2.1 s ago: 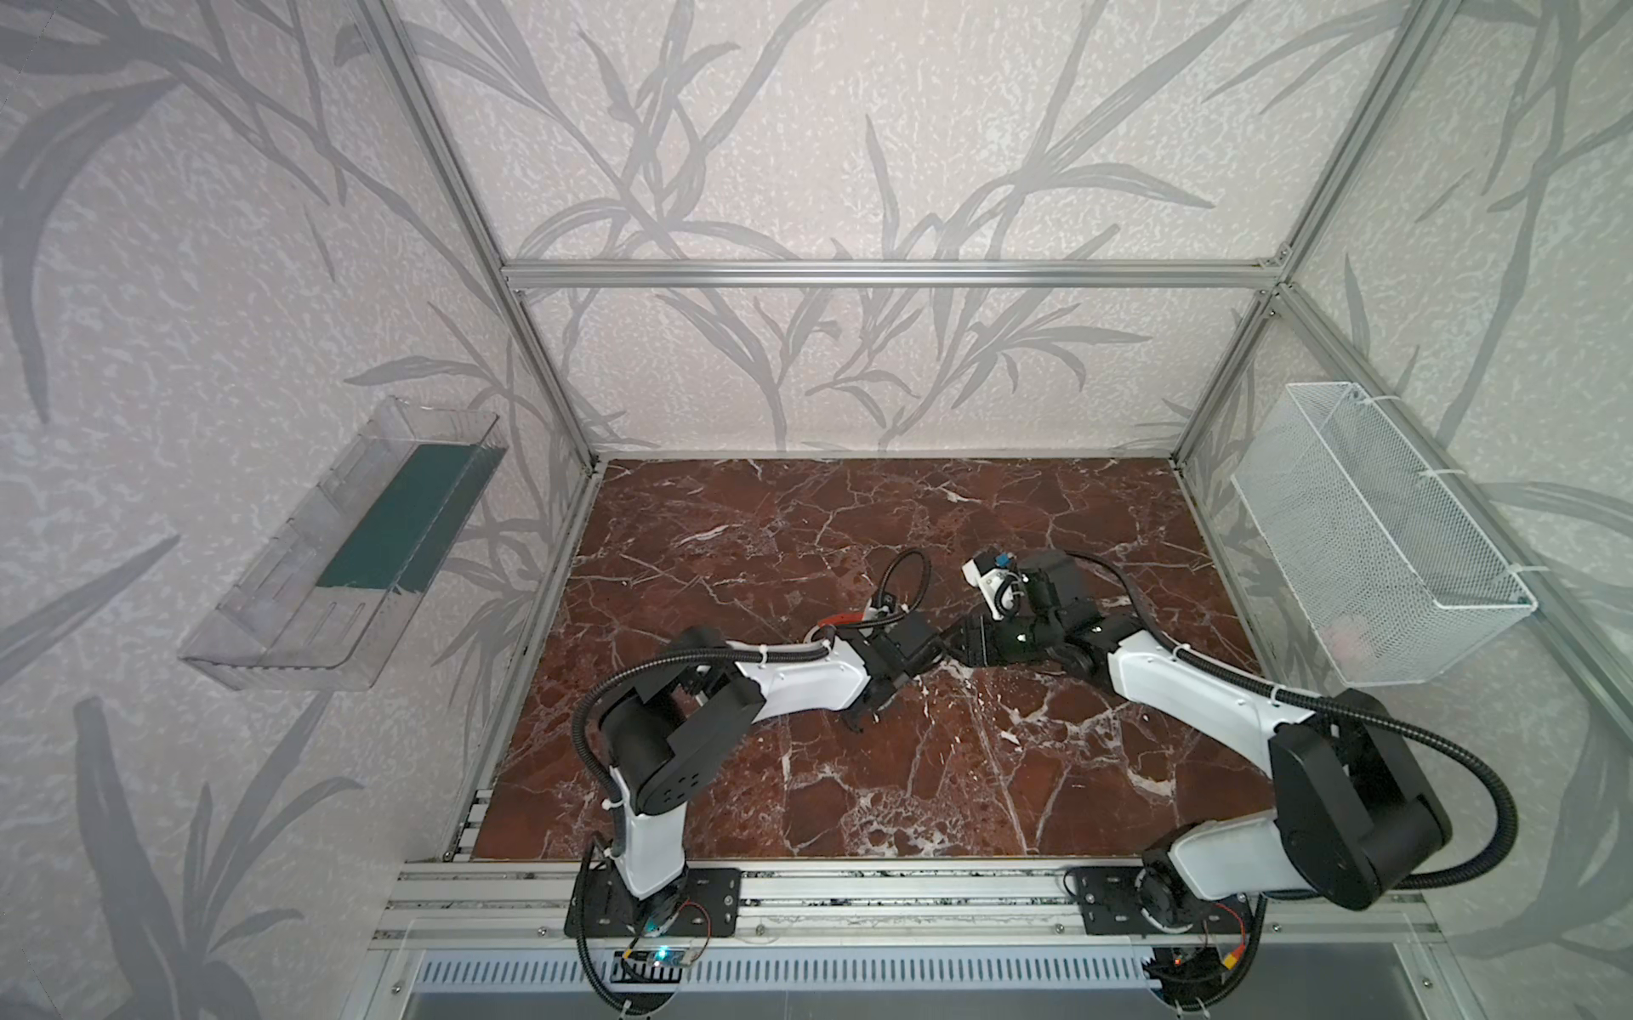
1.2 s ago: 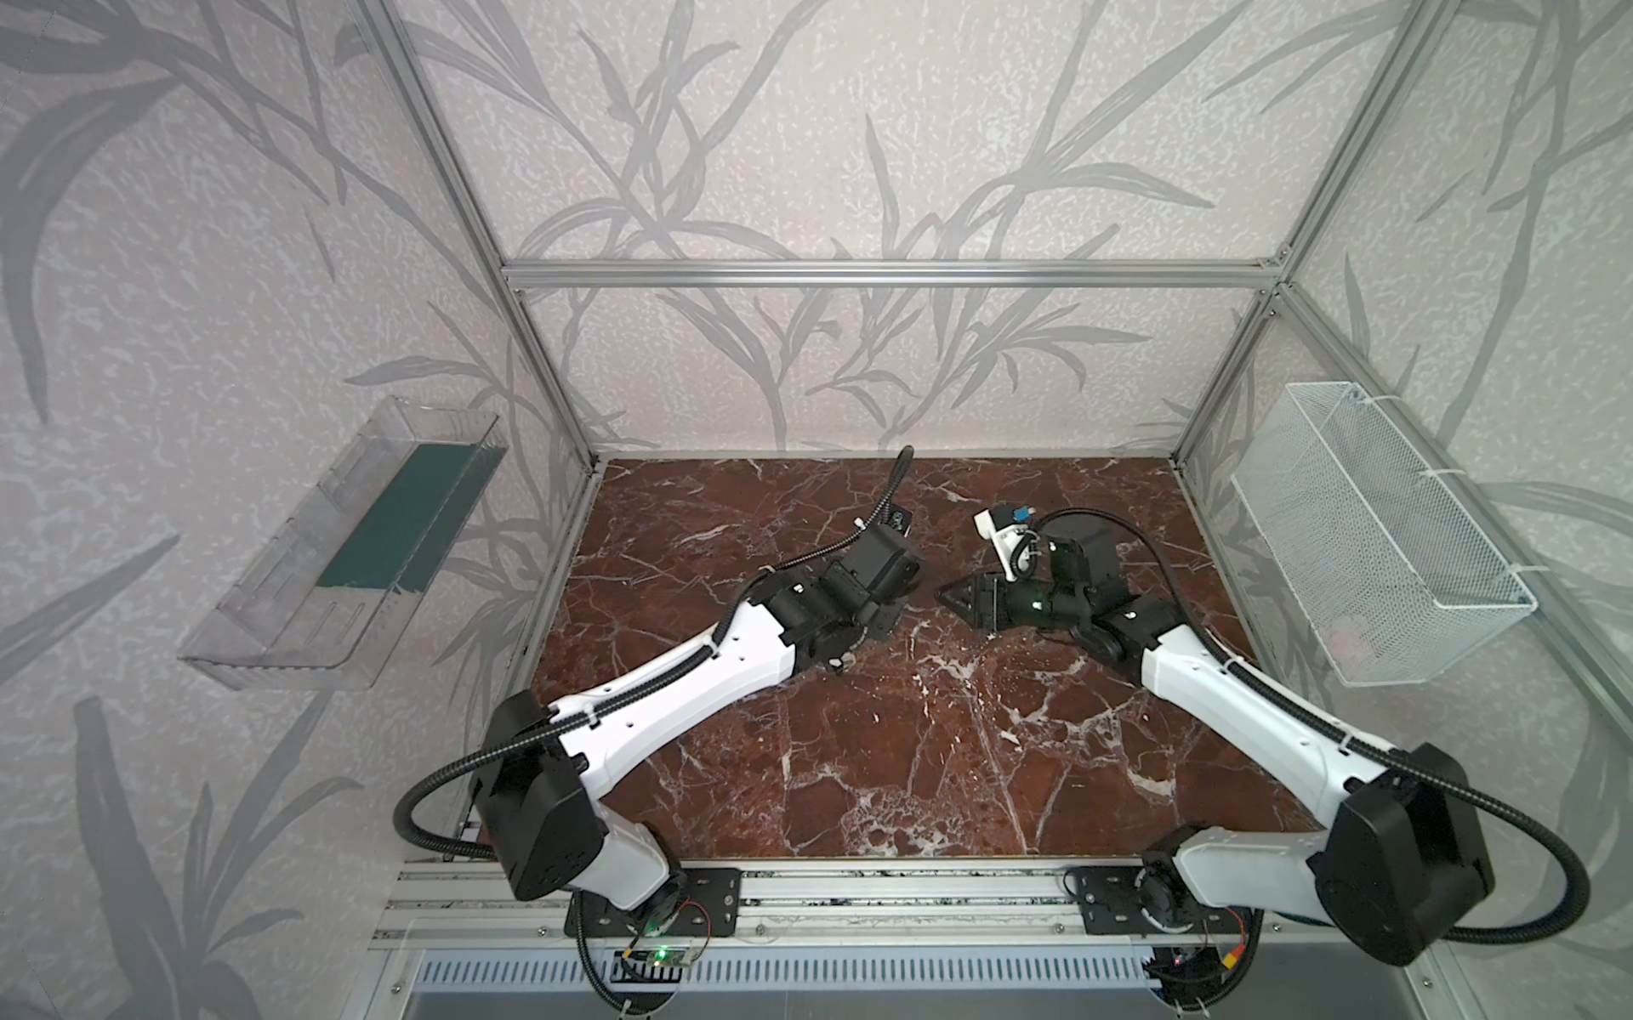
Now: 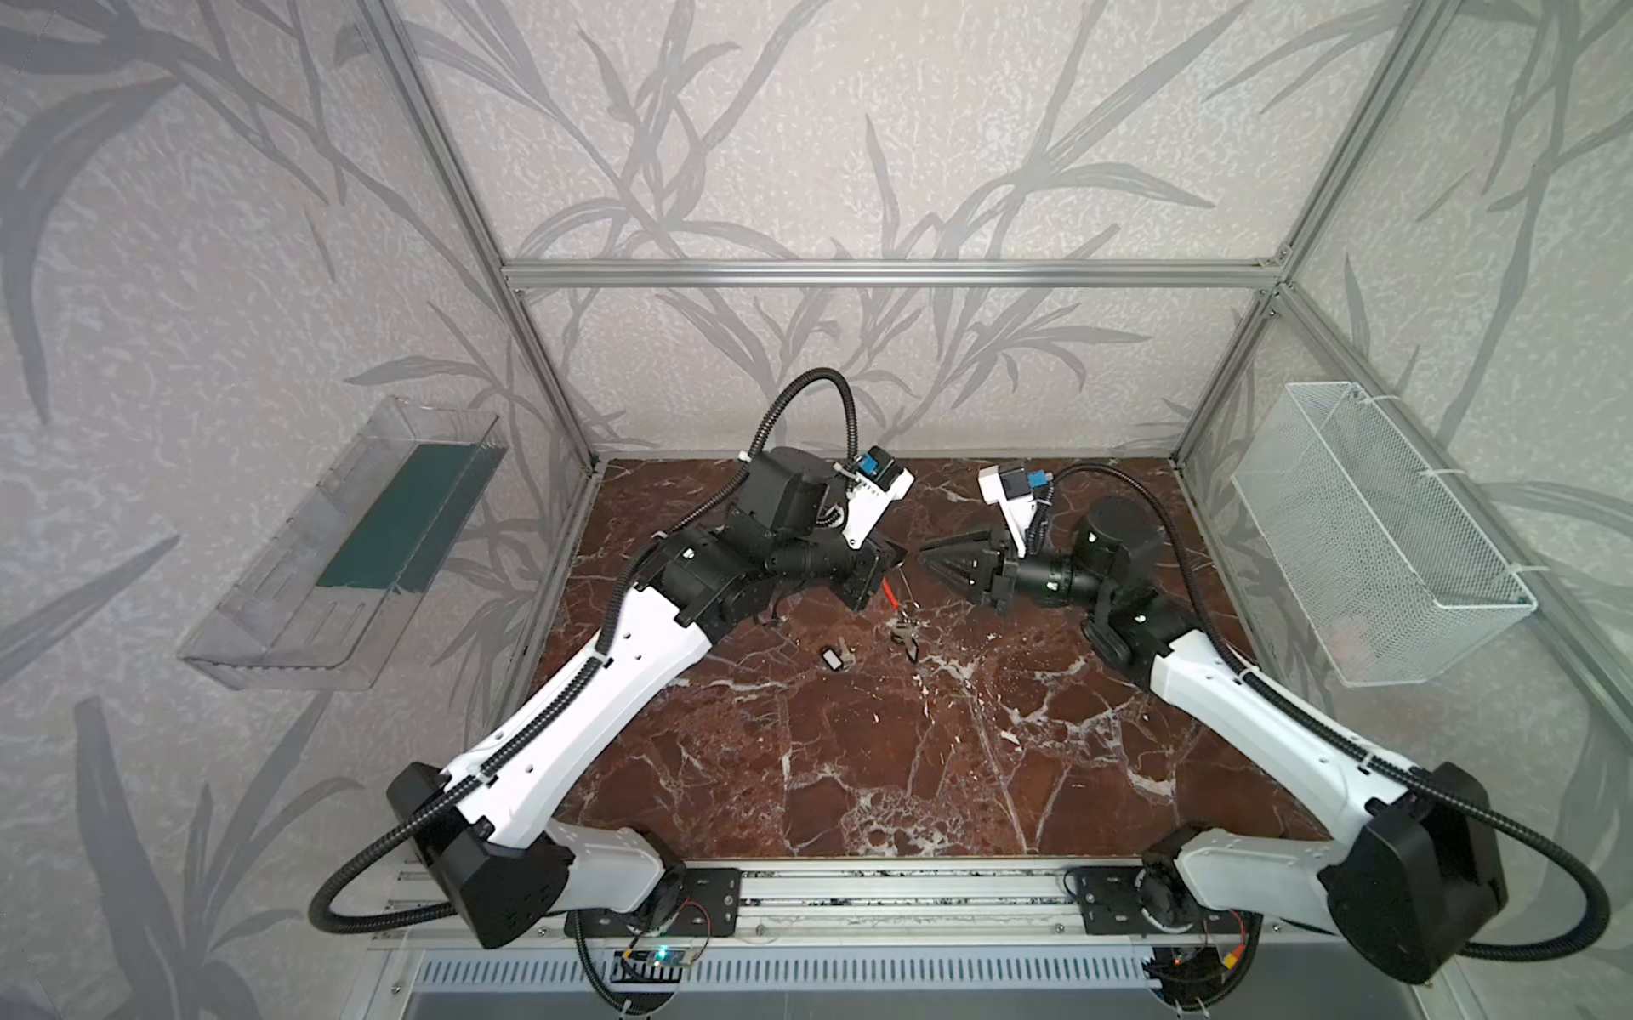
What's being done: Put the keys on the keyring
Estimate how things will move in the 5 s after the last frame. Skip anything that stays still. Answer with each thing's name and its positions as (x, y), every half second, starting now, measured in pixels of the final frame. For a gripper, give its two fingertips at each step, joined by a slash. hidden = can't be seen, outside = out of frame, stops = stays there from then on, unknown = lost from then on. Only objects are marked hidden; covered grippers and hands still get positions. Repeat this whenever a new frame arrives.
metal keyring with red grip: (896, 594) (897, 573) (900, 569) (896, 569) (900, 567) (907, 556) (910, 539) (911, 528) (910, 540) (908, 550) (916, 562)
robot's left gripper: (903, 551)/(903, 551) (903, 521)/(903, 521) (909, 524)/(909, 524) (910, 525)/(911, 525) (912, 525)/(912, 525) (899, 500)/(912, 509) (874, 478)/(888, 484) (899, 488)/(909, 493) (914, 496)/(920, 499) (918, 498)/(918, 499) (918, 515)/(919, 515)
robot's right gripper: (920, 558)/(922, 549) (918, 533)/(917, 528) (916, 533)/(915, 529) (905, 541)/(904, 539) (906, 539)/(906, 539) (913, 529)/(913, 529) (919, 515)/(919, 515) (921, 510)/(921, 510) (922, 507)/(922, 507) (926, 506)/(925, 502) (973, 516)/(973, 507)

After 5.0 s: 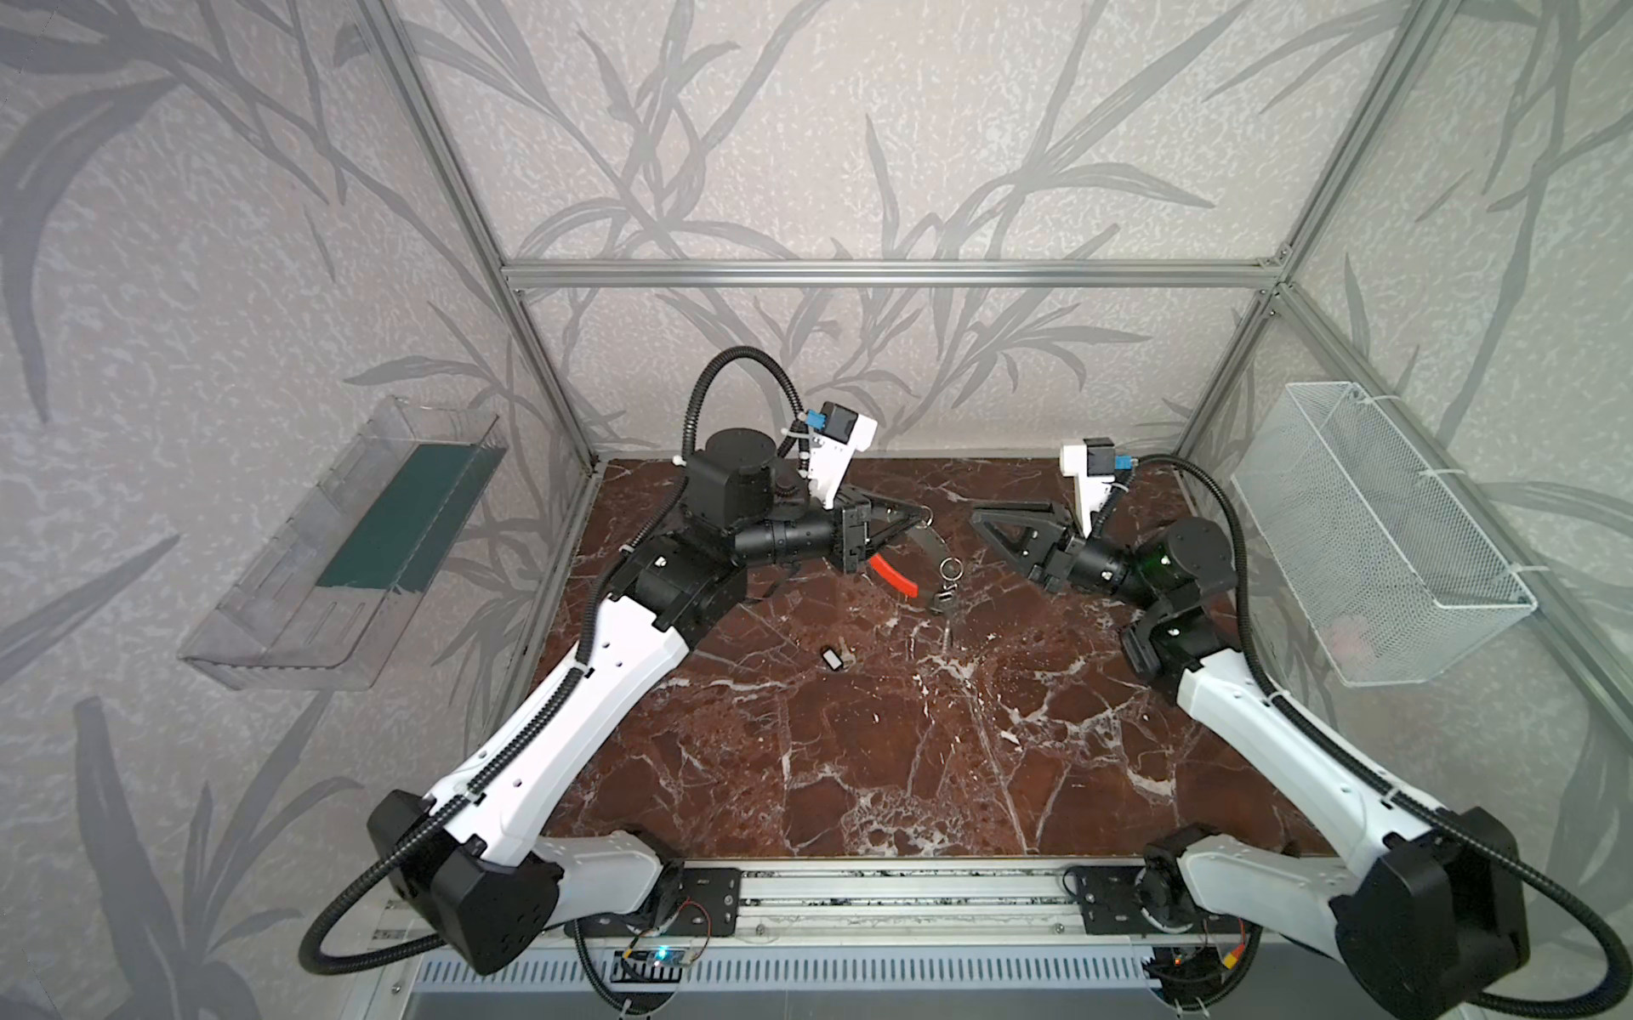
metal keyring with red grip: (916, 561) (916, 569) (917, 576) (917, 581) (914, 571) (919, 541) (930, 530) (931, 529) (929, 533) (925, 533) (911, 548)
robot's left gripper: (919, 514)/(919, 514) (914, 537)/(914, 537) (914, 546)/(915, 546) (917, 550)/(917, 550) (908, 534)/(920, 544) (876, 493)/(890, 500) (900, 488)/(909, 491) (922, 505)/(928, 508) (927, 505)/(928, 506) (922, 506)/(922, 506) (902, 524)/(902, 524)
robot's right gripper: (973, 515)/(973, 507) (946, 545)/(947, 533) (923, 561)/(925, 551) (921, 558)/(922, 553) (918, 549)/(918, 549) (928, 521)/(928, 521) (936, 507)/(936, 507) (934, 505)/(934, 505) (934, 504)/(934, 504) (936, 512)/(936, 504) (949, 523)/(952, 516)

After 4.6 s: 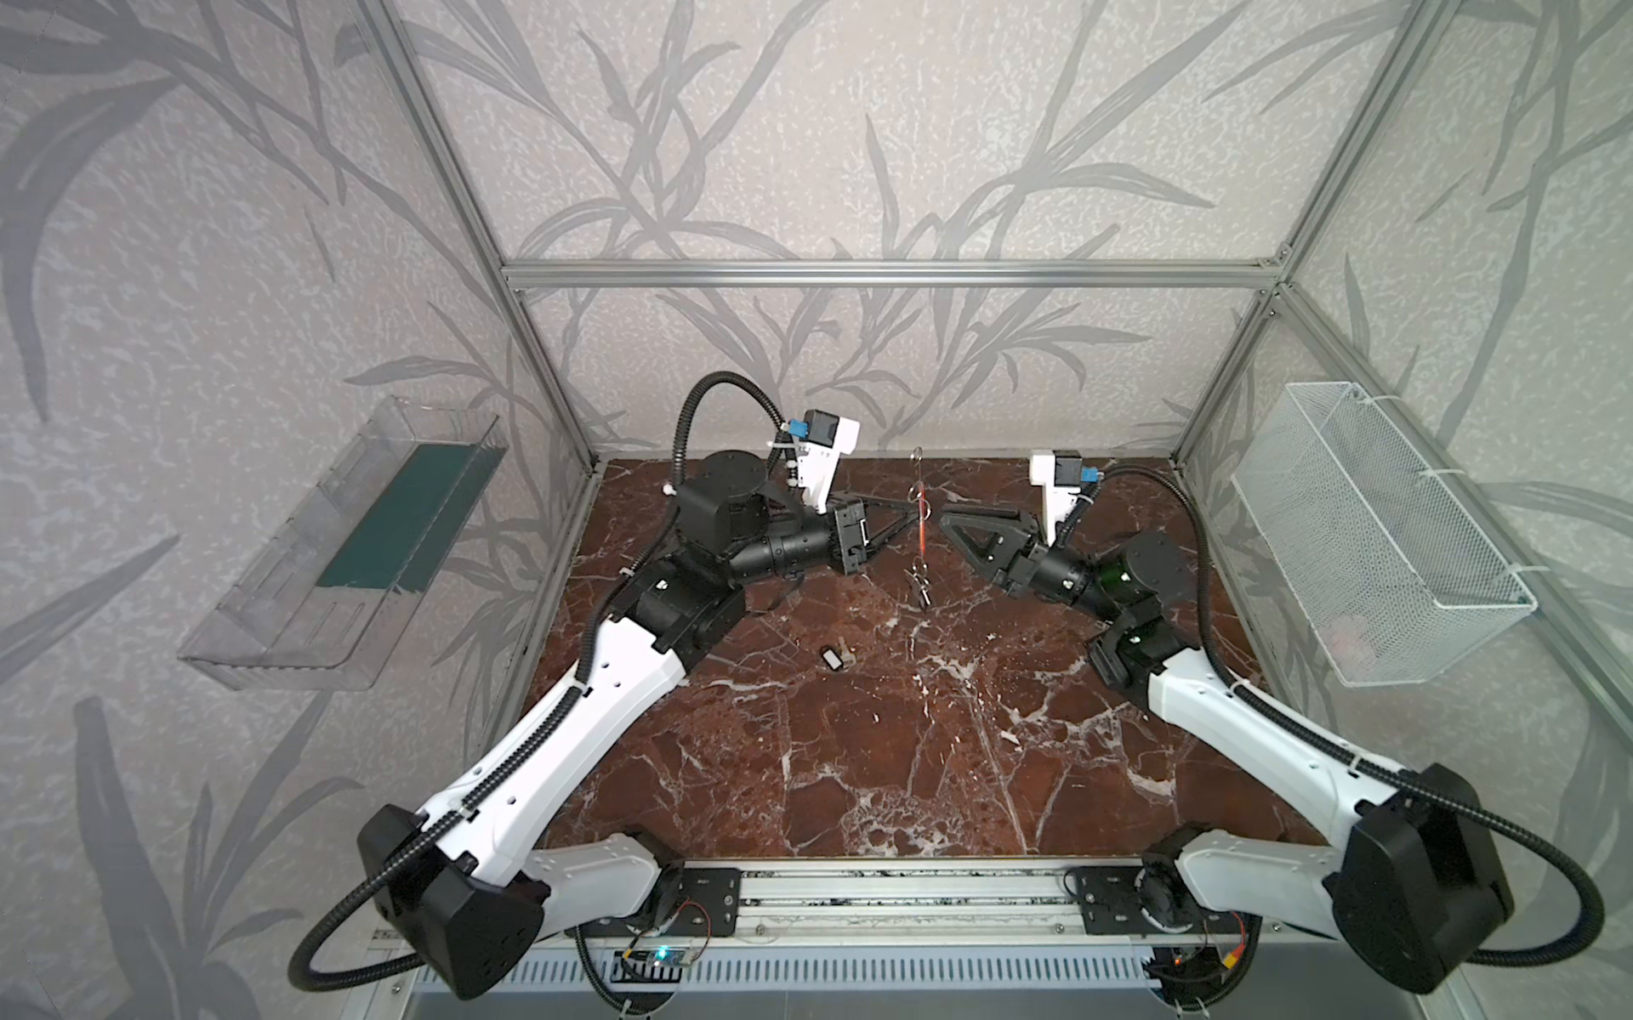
metal keyring with red grip: (921, 523) (907, 558) (901, 578) (909, 575) (914, 573) stops
robot's left gripper: (916, 511)/(916, 511) (902, 528)/(902, 528) (902, 542)/(902, 542) (913, 546)/(913, 546) (916, 549)/(916, 549) (916, 550)/(916, 551) (906, 542)/(915, 546) (907, 543)/(916, 547) (887, 528)/(898, 532) (908, 526)/(916, 529) (915, 532)/(920, 534)
robot's right gripper: (943, 518)/(945, 509) (947, 526)/(951, 519) (943, 530)/(947, 523) (927, 537)/(928, 532) (922, 546)/(922, 540) (920, 547)/(920, 547) (922, 545)/(922, 545) (923, 544)/(923, 544) stops

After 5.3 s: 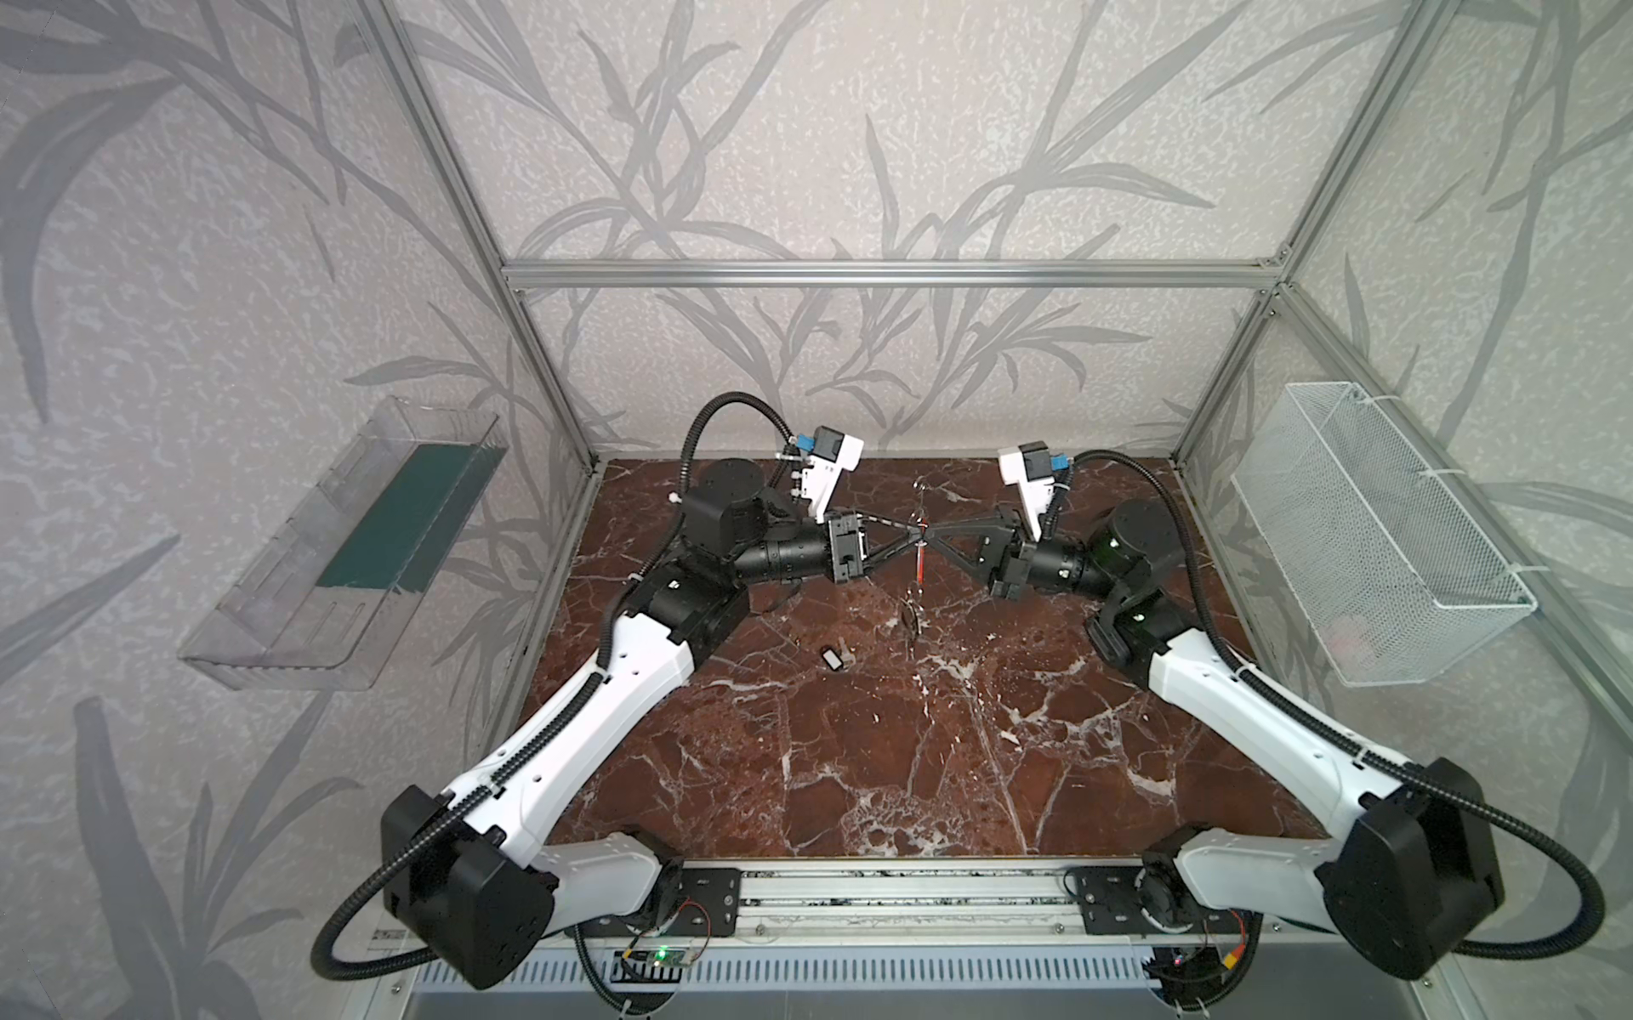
metal keyring with red grip: (919, 558) (919, 561) (919, 561) (919, 560) (919, 561) (921, 565) (917, 570) (914, 578) (907, 584) (886, 582) (889, 585)

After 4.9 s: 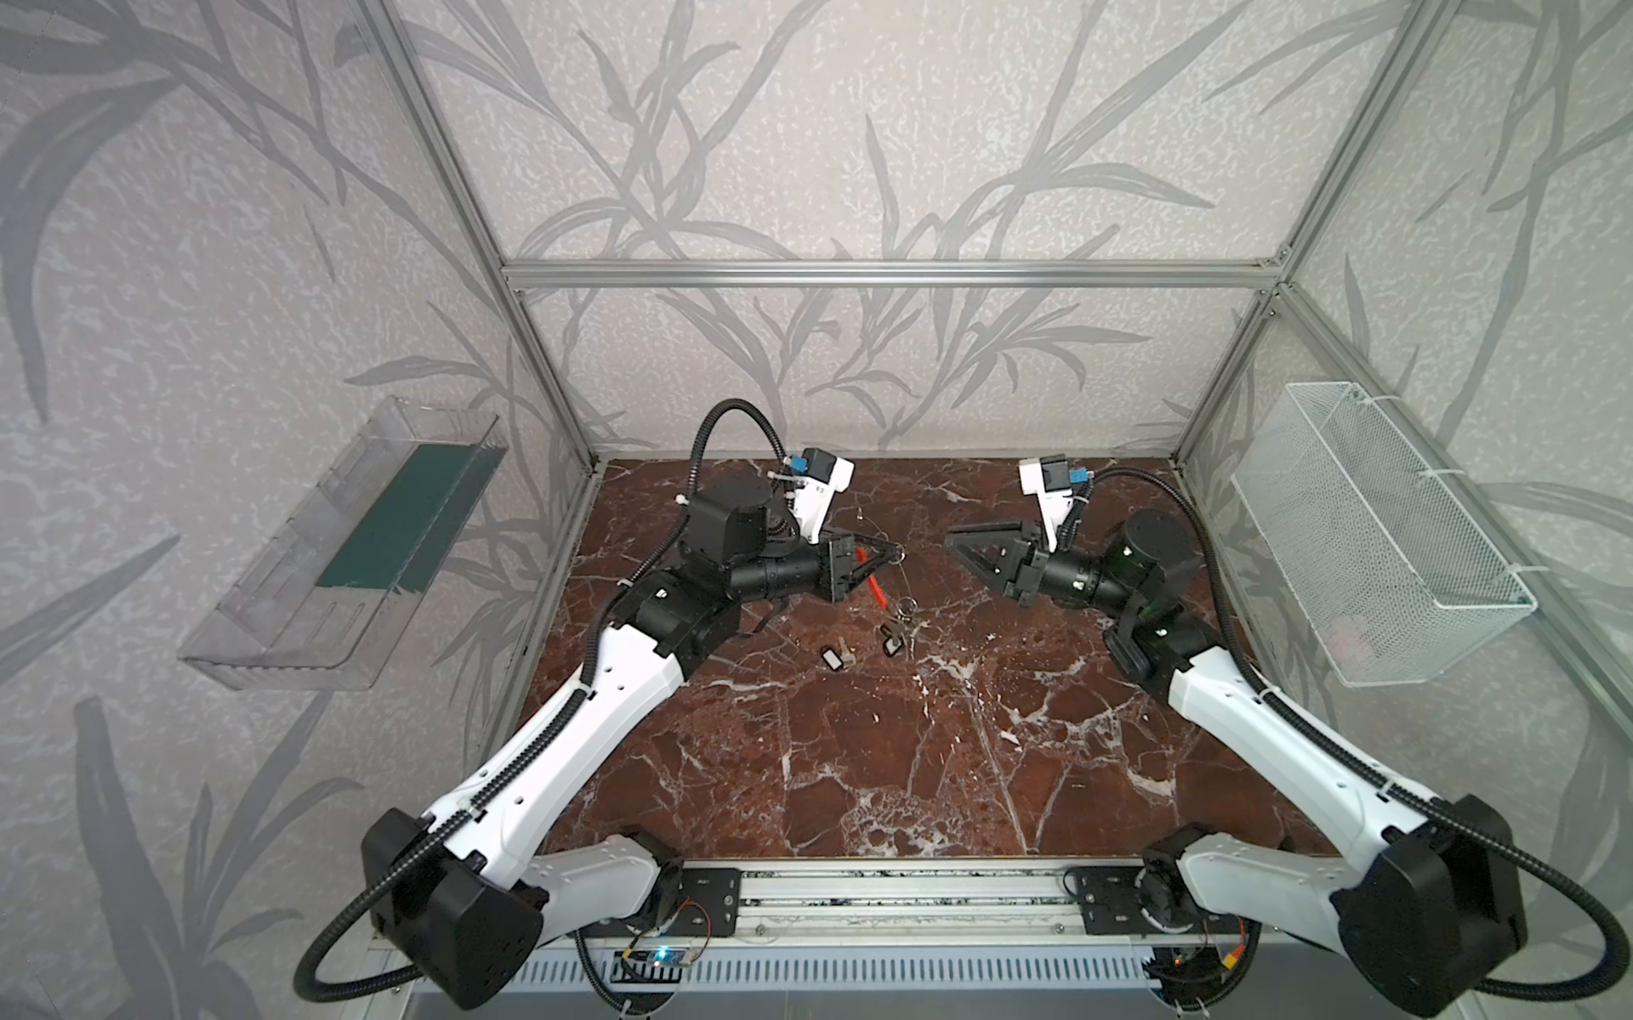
robot's right gripper: (945, 541)/(947, 534) (922, 557)/(923, 550) (910, 565)/(912, 560) (909, 566)/(909, 566) (914, 558)/(914, 558) (921, 553)/(921, 553) (907, 528)/(907, 528) (912, 540)/(912, 540) stops

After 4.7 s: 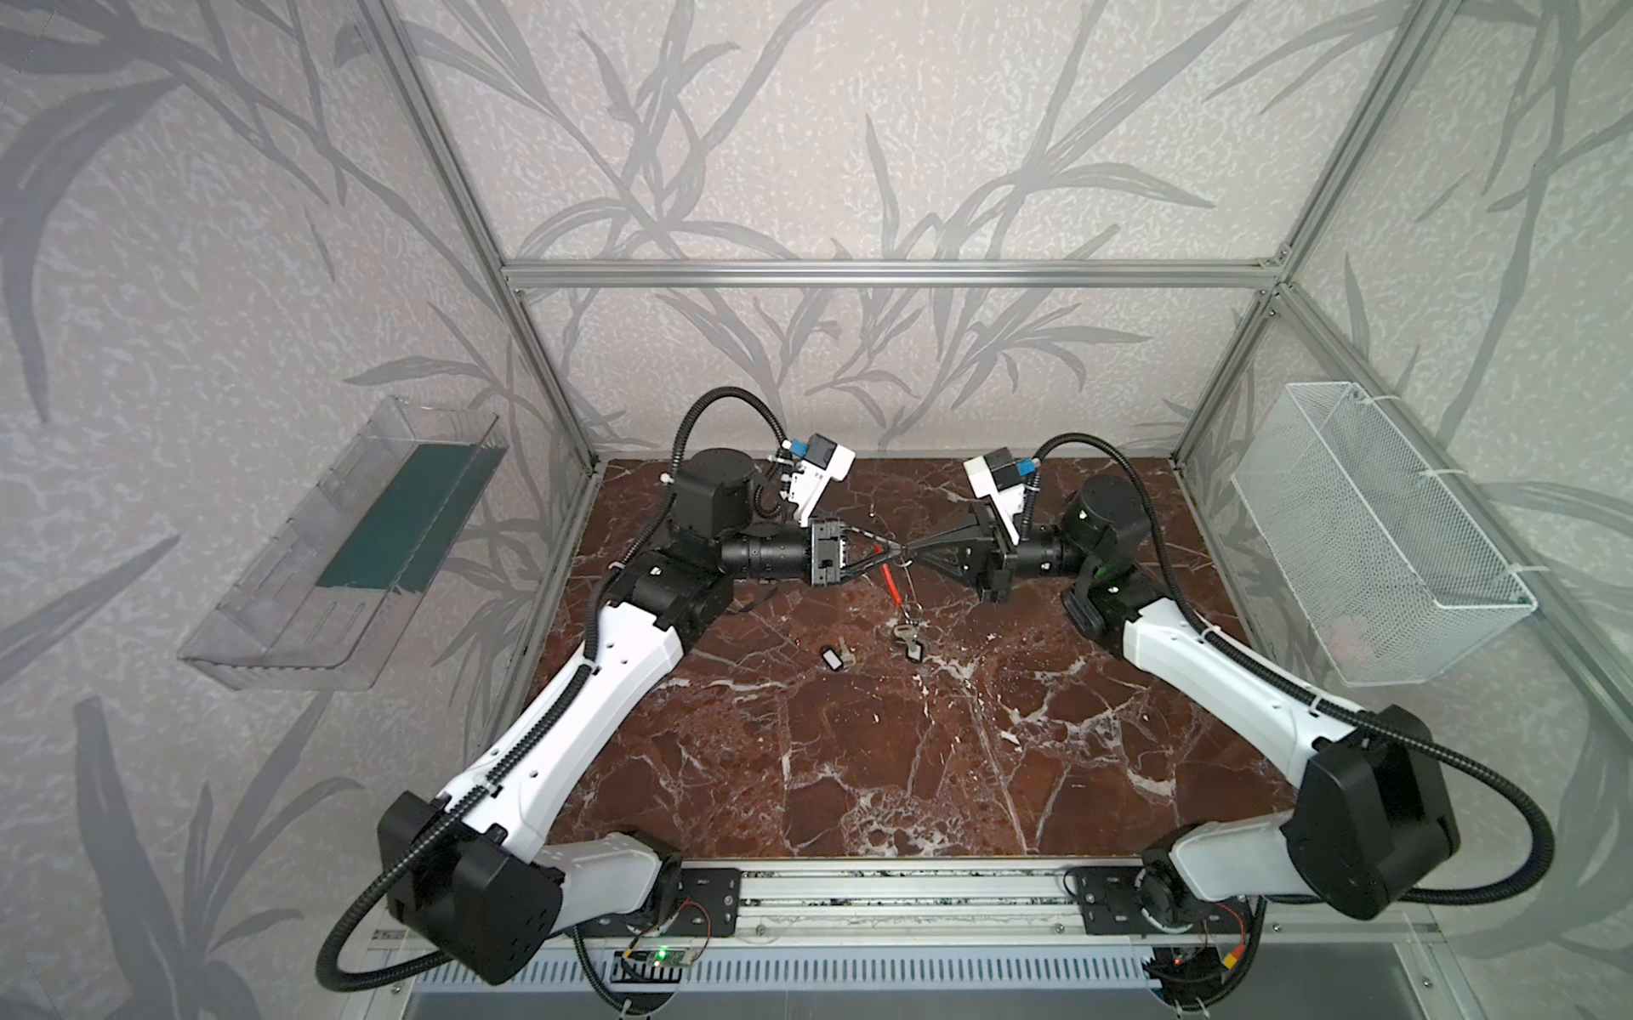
metal keyring with red grip: (898, 579) (901, 578) (903, 576) (903, 588) (895, 593) (878, 599) (858, 615) (827, 634) (797, 654) (779, 665) (780, 664)
robot's left gripper: (897, 549)/(900, 550) (900, 554)/(902, 555) (905, 554)/(905, 555) (901, 560)/(901, 560) (894, 560)/(894, 560) (881, 567)/(881, 567) (844, 582)/(844, 582) (797, 605)/(797, 605) (769, 612)/(769, 612) (762, 621)/(762, 621) (762, 625)/(762, 625)
robot's right gripper: (910, 549)/(910, 549) (912, 546)/(912, 546) (909, 548)/(909, 548) (907, 552)/(907, 552) (912, 558)/(912, 546) (935, 546)/(941, 529) (909, 602)/(921, 595) (873, 650)/(887, 642) (839, 662)/(855, 650) (822, 667)/(838, 654) (842, 681)/(858, 667)

